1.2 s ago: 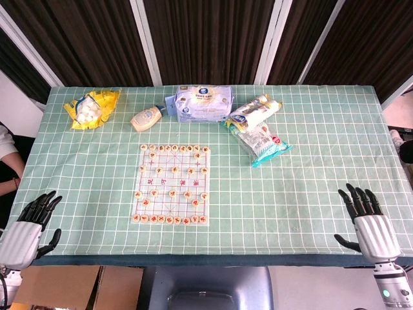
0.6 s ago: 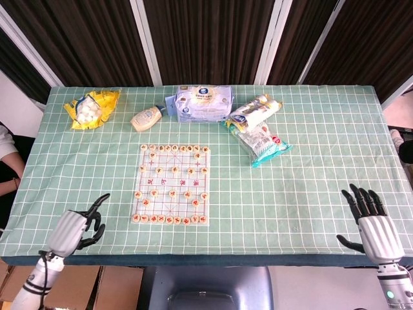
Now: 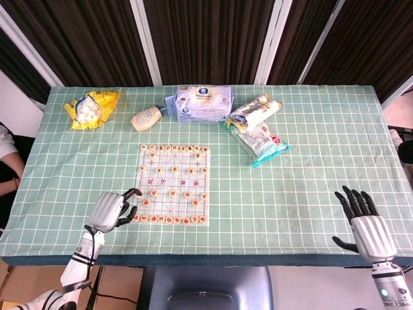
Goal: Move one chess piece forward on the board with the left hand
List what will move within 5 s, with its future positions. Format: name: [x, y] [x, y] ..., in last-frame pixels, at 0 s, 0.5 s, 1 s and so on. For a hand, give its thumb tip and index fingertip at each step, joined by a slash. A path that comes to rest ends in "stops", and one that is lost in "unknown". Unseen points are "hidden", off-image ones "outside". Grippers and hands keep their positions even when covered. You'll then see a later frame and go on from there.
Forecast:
round wooden chess piece with red character: [146, 202] [146, 202] [146, 202] [146, 202] [146, 202] [155, 202] [169, 201] stops
left hand: [136, 207]/[141, 194] [145, 206]/[150, 187] [147, 207]/[151, 195] [145, 208]/[149, 197] [145, 207]/[148, 198] [154, 207]/[157, 197] [168, 206]/[170, 197] [171, 206]/[173, 196] [170, 206]/[172, 196] [171, 208]/[176, 194] [146, 214]/[153, 194]
right hand: [333, 238]/[336, 192] [332, 237]/[335, 192] [332, 238]/[334, 193] [331, 238]/[333, 193] [331, 239]/[332, 194] [329, 240]/[330, 195] [327, 241]/[327, 196] stops

